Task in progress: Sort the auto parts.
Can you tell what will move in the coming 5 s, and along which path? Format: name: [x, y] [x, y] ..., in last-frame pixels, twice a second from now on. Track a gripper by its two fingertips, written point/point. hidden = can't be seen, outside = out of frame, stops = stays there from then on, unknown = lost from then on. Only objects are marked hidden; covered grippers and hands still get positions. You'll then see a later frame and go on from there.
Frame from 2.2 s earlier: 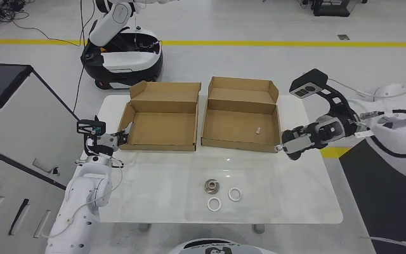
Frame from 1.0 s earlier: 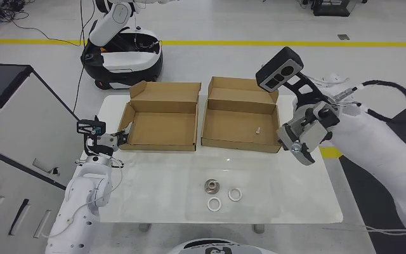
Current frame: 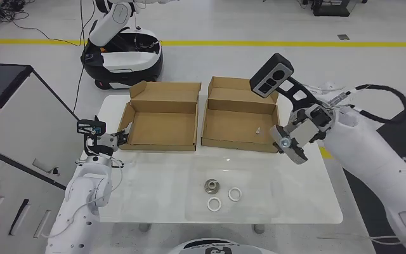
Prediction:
short silver bolt: [285, 142] [295, 133] [283, 131] [296, 132] [299, 134] [277, 125] [244, 111] hidden hidden hidden hidden
robot's right gripper: [287, 151]/[285, 151] [299, 138]/[298, 139] [271, 143]/[270, 144] [299, 142]/[298, 143] [299, 143]/[298, 144] [280, 134]/[279, 135] [242, 111]/[242, 112] [261, 93]/[261, 93] [256, 80]/[257, 80] [246, 98]/[247, 98] [245, 121]/[245, 120]

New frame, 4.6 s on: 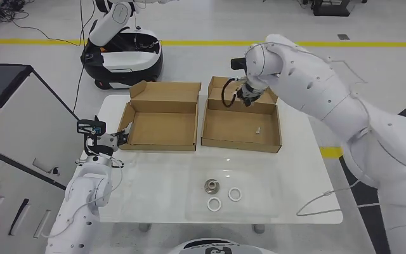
robot's right gripper: [244, 103]/[245, 103] [245, 123]/[245, 123] [244, 131]/[244, 131] [247, 131]/[247, 131] [249, 132]/[250, 132] [248, 133]/[253, 134] [233, 121]/[263, 132] [231, 108]/[262, 118] [231, 96]/[261, 101] [233, 92]/[263, 96] [233, 92]/[263, 96]

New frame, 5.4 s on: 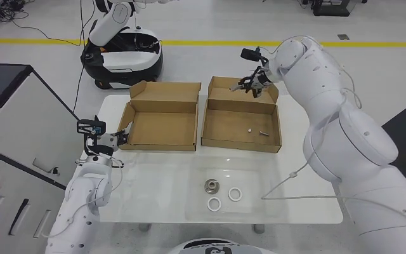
robot's right gripper: [228, 90]/[255, 93] [225, 94]/[247, 87] [225, 110]/[244, 94] [235, 143]/[250, 115] [239, 156]/[252, 124] [238, 155]/[251, 122] [240, 146]/[256, 119] [253, 143]/[261, 129] [254, 156]/[261, 138] [246, 179]/[255, 150] [245, 190]/[257, 156]

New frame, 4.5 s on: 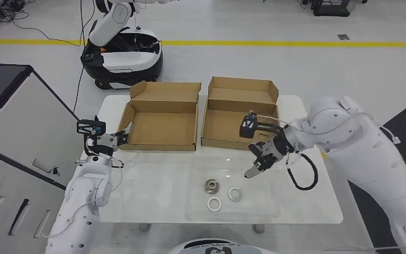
silver metal ring: [235, 194] [235, 194] [235, 194] [235, 194] [235, 194] [235, 194] [235, 194] [236, 193] [237, 191] [241, 185] [247, 175]
robot's right gripper: [246, 179]/[255, 150] [245, 190]/[257, 156] [241, 201]/[254, 167] [237, 203]/[248, 178] [238, 198]/[244, 184] [236, 196]/[242, 184] [236, 196]/[242, 185] [239, 194]/[242, 189] [240, 187]/[240, 186] [244, 179]/[244, 178] [246, 173]/[246, 172]

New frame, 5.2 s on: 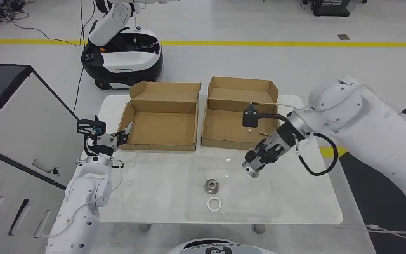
silver metal ring: [251, 170] [255, 156] [260, 146] [257, 146] [237, 143] [254, 136] [261, 134] [239, 137] [253, 132] [254, 130] [245, 123]
robot's right gripper: [248, 168]/[248, 168] [242, 153]/[241, 153] [242, 152]/[241, 152] [236, 158]/[235, 158] [215, 154]/[214, 155] [226, 149]/[225, 149] [230, 142]/[229, 143] [208, 150]/[207, 150] [237, 145]/[236, 145] [231, 145]/[230, 146] [231, 145]/[230, 146]

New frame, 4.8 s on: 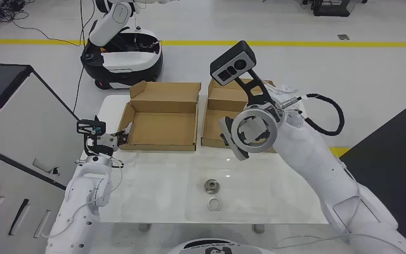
silver metal ring: [254, 130] [231, 112] [208, 93] [189, 89] [170, 88] [165, 94] [165, 96] [166, 96] [168, 97] [170, 98] [177, 114]
robot's right gripper: [231, 145]/[230, 146] [217, 140]/[216, 140] [202, 105]/[202, 105] [183, 83]/[184, 83] [174, 87]/[175, 87] [173, 98]/[173, 98] [173, 98]/[173, 98] [172, 98]/[173, 98] [172, 98]/[173, 98] [178, 100]/[178, 100] [185, 116]/[186, 116]

